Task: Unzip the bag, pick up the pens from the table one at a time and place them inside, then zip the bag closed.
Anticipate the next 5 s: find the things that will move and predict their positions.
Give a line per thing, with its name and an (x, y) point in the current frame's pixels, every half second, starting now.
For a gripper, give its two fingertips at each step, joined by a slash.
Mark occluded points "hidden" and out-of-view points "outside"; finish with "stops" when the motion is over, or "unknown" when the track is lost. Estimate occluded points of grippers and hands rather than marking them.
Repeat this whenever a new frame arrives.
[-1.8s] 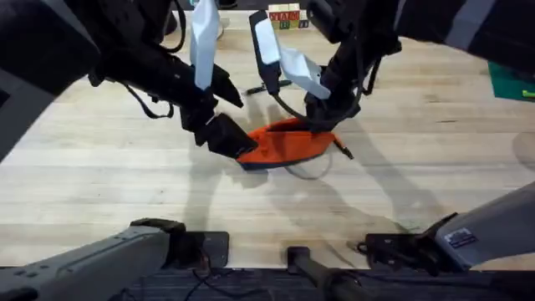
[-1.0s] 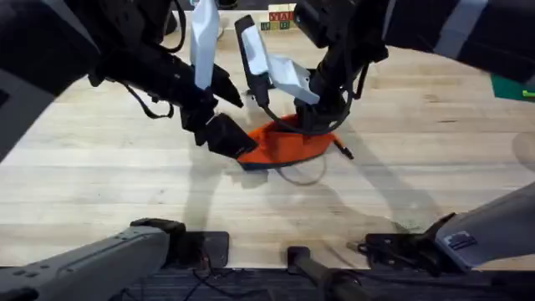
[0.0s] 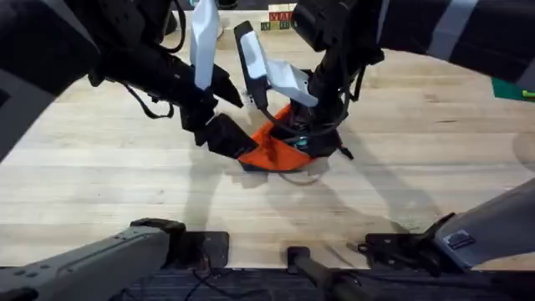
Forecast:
orange pen: (337, 140) (337, 140) (337, 140) (337, 140) (337, 140) (337, 140) (337, 140) (340, 136) (343, 130) (347, 124) (336, 96)
robot's right gripper: (305, 150)/(293, 115) (302, 150)/(295, 114) (326, 117)/(344, 74) (334, 109)/(365, 73) (356, 84)/(396, 55) (348, 127)/(381, 103) (339, 142)/(368, 122) (337, 147)/(365, 128) (346, 140)/(355, 134) (352, 134)/(352, 134) (355, 100)/(355, 100)

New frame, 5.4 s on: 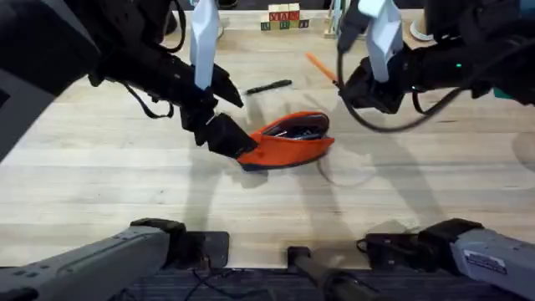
orange pen: (327, 74) (312, 91) (308, 118) (306, 131) (303, 126) (296, 128) (295, 138) stops
robot's left gripper: (243, 106)/(257, 140) (243, 106)/(257, 140) (243, 106)/(257, 140) (243, 106)/(257, 140) (243, 106)/(257, 140) (243, 106)/(257, 140) (243, 106)/(257, 140) (243, 106)/(257, 140) (243, 105)/(257, 140) (244, 99)/(258, 134) (242, 59)/(258, 99)
robot's right gripper: (342, 88)/(342, 88) (329, 101)/(329, 101) (325, 124)/(325, 124) (324, 136)/(324, 136) (320, 131)/(320, 131) (312, 129)/(312, 129) (312, 143)/(306, 126) (316, 155)/(303, 116) (316, 144)/(316, 98) (336, 116)/(363, 74) (338, 114)/(366, 74)

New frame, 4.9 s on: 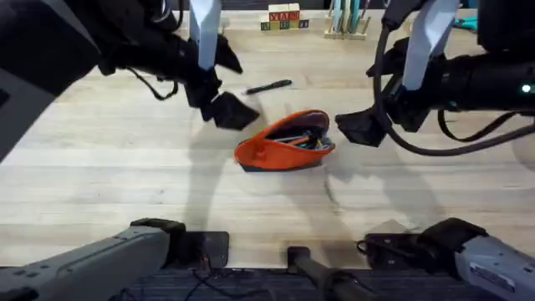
robot's left gripper: (243, 73)/(258, 111) (242, 47)/(258, 84) (248, 65)/(261, 95) (261, 56)/(272, 87) (268, 57)/(278, 89) (259, 48)/(280, 72) (254, 70)/(275, 88) (256, 76)/(274, 99) (263, 79)/(278, 104) (260, 85)/(276, 108) (263, 92)/(272, 104)
robot's right gripper: (338, 114)/(366, 74) (338, 114)/(366, 74) (338, 114)/(366, 74) (337, 113)/(367, 75) (338, 115)/(367, 77) (338, 117)/(367, 79) (337, 118)/(365, 80) (337, 122)/(364, 86) (337, 124)/(365, 88) stops

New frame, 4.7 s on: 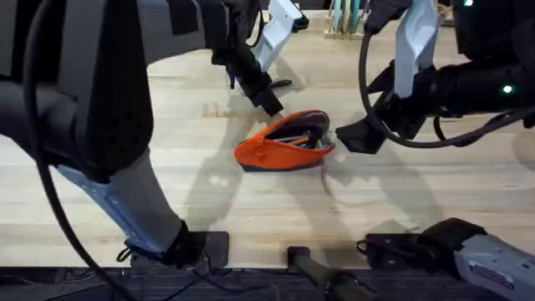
black pen: (268, 87) (275, 96) (276, 97) (271, 92) (278, 76) (300, 88) (306, 108) (312, 127) (306, 138) stops
robot's left gripper: (260, 85)/(276, 109) (270, 100)/(270, 100) (270, 100)/(270, 100) (265, 93)/(265, 93) (272, 73)/(272, 73) (293, 90)/(293, 90) (302, 95)/(302, 96) (310, 123)/(310, 123) (297, 140)/(297, 140) (283, 127)/(299, 153) (282, 124)/(299, 153)
robot's right gripper: (338, 127)/(366, 91) (338, 127)/(366, 91) (340, 119)/(370, 84) (364, 101)/(406, 59) (371, 98)/(417, 56) (373, 97)/(419, 56) (386, 118)/(434, 74) (403, 139)/(453, 92) stops

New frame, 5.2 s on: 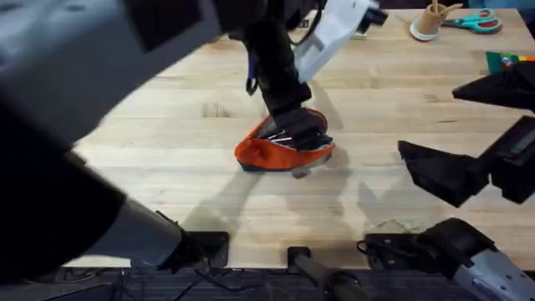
robot's left gripper: (286, 112)/(303, 143) (252, 64)/(268, 109) (213, 76)/(217, 123) (182, 50)/(187, 103) (189, 55)/(185, 112) (199, 68)/(190, 113) (208, 85)/(196, 126) (212, 96)/(201, 135) (217, 105)/(207, 139) stops
robot's right gripper: (403, 140)/(453, 94) (403, 140)/(453, 95) (402, 139)/(453, 95) (395, 117)/(448, 79) (383, 92)/(427, 79) (370, 78)/(405, 94) (283, 113)/(320, 121) (224, 142)/(268, 143) (216, 172)/(259, 167) (218, 156)/(258, 155) (216, 145)/(251, 146)

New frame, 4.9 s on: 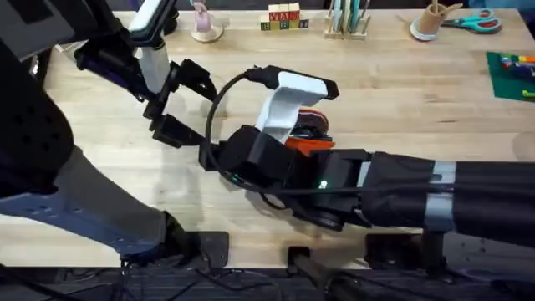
robot's left gripper: (218, 103)/(208, 138) (218, 103)/(208, 137) (218, 103)/(208, 137) (219, 102)/(210, 137) (226, 101)/(219, 136) (241, 127)/(236, 159) (254, 127)/(249, 161) (259, 132)/(255, 158) (257, 142)/(257, 143) stops
robot's right gripper: (215, 146)/(251, 147) (244, 144)/(253, 146) (247, 144)/(247, 144) (247, 130)/(247, 130) (249, 128)/(249, 128) (251, 127)/(251, 127) (252, 126)/(252, 126) (252, 126)/(252, 126) (253, 126)/(253, 127) (266, 125)/(266, 125) (292, 116)/(292, 116)

